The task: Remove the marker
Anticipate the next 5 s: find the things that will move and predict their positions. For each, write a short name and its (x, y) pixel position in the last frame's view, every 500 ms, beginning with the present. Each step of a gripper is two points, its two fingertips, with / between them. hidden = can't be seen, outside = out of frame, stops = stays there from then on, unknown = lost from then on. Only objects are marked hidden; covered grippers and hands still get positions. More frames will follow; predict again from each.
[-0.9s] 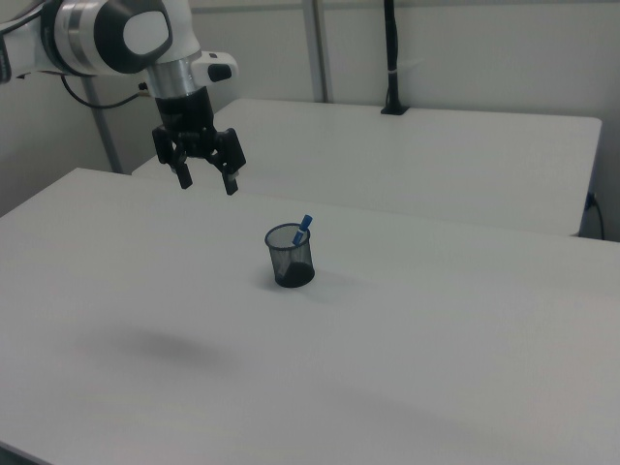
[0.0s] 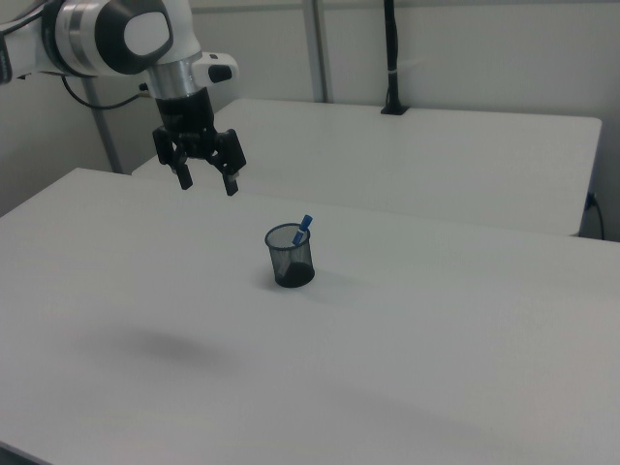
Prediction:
blue and white marker: (294, 246) (294, 246) (294, 246) (294, 246) (294, 246) (294, 246) (293, 245) (293, 245) (293, 238) (293, 232) (272, 237)
gripper: (232, 192)/(191, 187) (248, 188)/(208, 184) (273, 188)/(236, 181) (294, 203)/(267, 195) (305, 214)/(288, 202) (303, 225)/(292, 215) (304, 223)/(297, 214) (303, 221)/(299, 217) (303, 220)/(300, 218) (303, 210)/(300, 208) (297, 166)/(294, 163)

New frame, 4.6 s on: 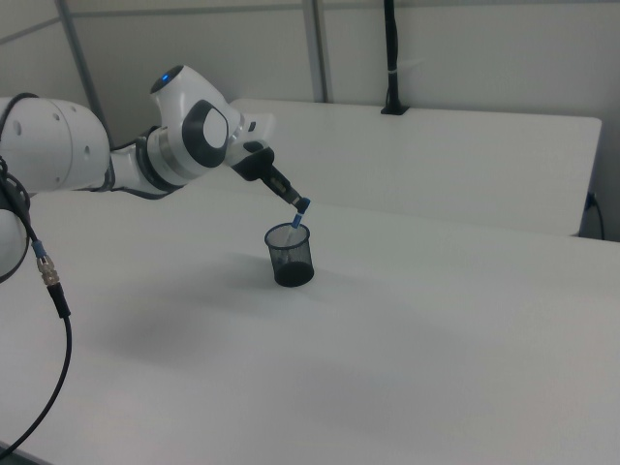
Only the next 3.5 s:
blue and white marker: (293, 231) (268, 239) (244, 247) (221, 255) (216, 264) (212, 272) stops
gripper: (303, 206)/(300, 204) (295, 155)/(292, 152) (249, 167)/(245, 166) (230, 227)/(226, 226) (228, 242)/(217, 236) (226, 224)/(199, 218) (207, 205)/(170, 203) (211, 201)/(172, 196)

